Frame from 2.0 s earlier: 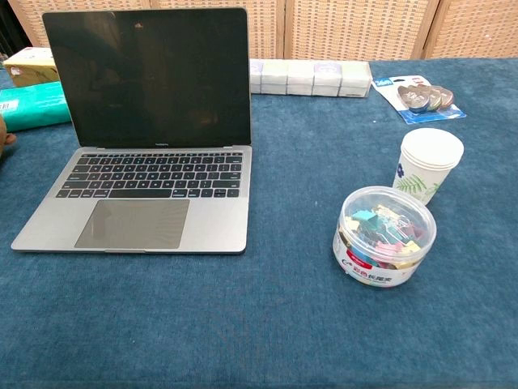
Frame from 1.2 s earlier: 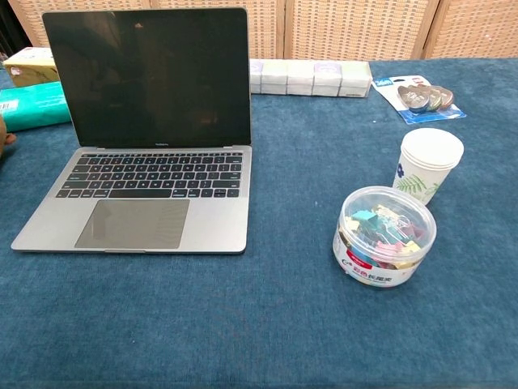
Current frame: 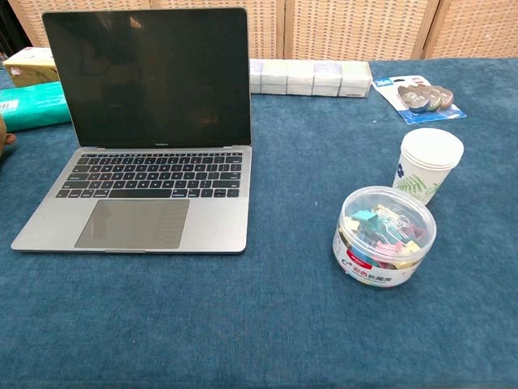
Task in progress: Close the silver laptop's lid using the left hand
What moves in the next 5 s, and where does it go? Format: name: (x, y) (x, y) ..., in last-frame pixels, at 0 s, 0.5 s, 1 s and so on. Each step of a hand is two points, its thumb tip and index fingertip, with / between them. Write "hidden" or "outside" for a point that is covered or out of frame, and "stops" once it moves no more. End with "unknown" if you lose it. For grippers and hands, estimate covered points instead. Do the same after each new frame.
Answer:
black and white robot hand: outside outside outside (93, 37)/(121, 0) (88, 47)/(118, 0) (91, 56)/(119, 1) (94, 61)/(122, 4) (95, 58)/(124, 2) (99, 53)/(130, 2) (100, 54)/(129, 8) (100, 53)/(129, 14)

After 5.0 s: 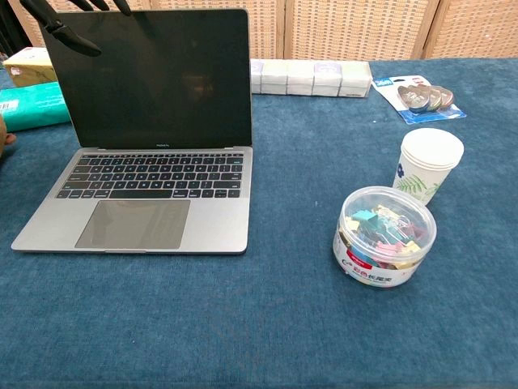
silver laptop: (146, 134) (149, 135) (147, 135) (145, 138) (143, 141) (142, 151) (142, 168) (145, 193) (144, 202) (146, 203) (149, 204)
black and white robot hand: (100, 53)/(129, 14) (103, 49)/(132, 11) (104, 44)/(135, 6) (100, 65)/(135, 25) (101, 76)/(139, 36) (104, 93)/(143, 56) (105, 120)/(146, 85) (103, 168)/(152, 124) (97, 209)/(149, 160) (86, 255)/(140, 205) (79, 282)/(133, 230)

